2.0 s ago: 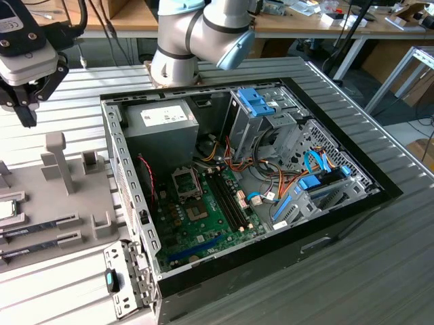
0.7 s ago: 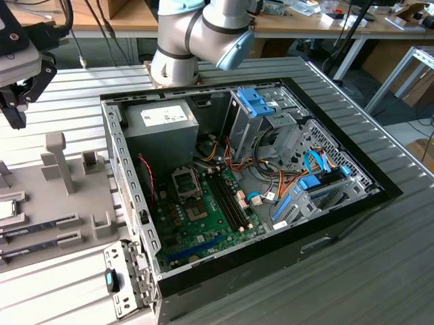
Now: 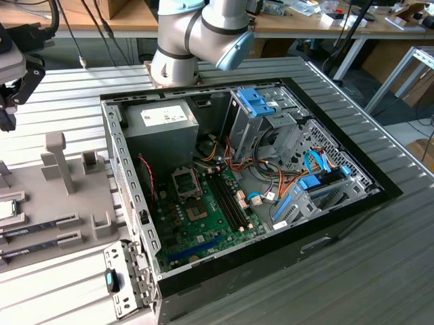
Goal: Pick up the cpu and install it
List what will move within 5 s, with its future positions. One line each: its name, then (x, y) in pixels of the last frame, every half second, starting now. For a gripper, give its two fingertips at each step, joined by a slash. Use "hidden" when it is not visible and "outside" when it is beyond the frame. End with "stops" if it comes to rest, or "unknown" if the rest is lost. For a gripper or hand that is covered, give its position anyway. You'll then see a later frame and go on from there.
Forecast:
gripper: (10, 127)/(9, 127) (8, 127)/(7, 127) (3, 128)/(2, 128) outside outside outside outside outside outside outside outside

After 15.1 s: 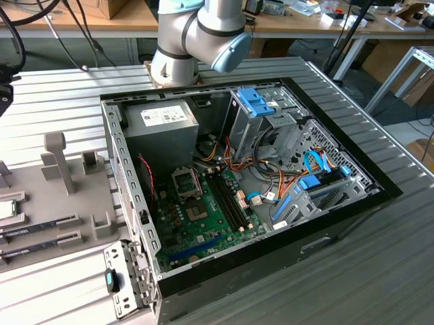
gripper: outside outside outside outside outside outside outside outside outside outside (5, 161)/outside

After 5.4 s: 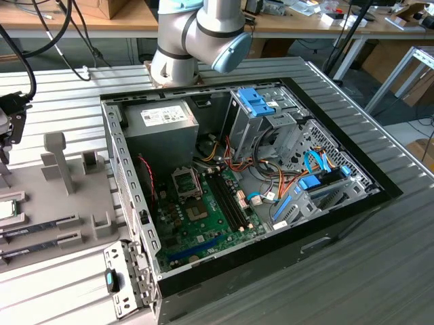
gripper: (5, 161)/outside (6, 162)/outside (7, 164)/outside (6, 165)/outside (6, 166)/outside (6, 166)/outside (6, 167)/outside (6, 167)/outside stops

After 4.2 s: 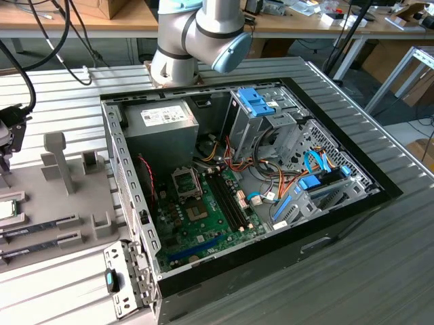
gripper: (5, 168)/outside (6, 170)/outside (5, 171)/outside (4, 173)/outside (2, 176)/outside (3, 178)/outside (3, 179)/outside (4, 180)/outside (4, 180)/outside (9, 178)/outside (10, 178)/outside

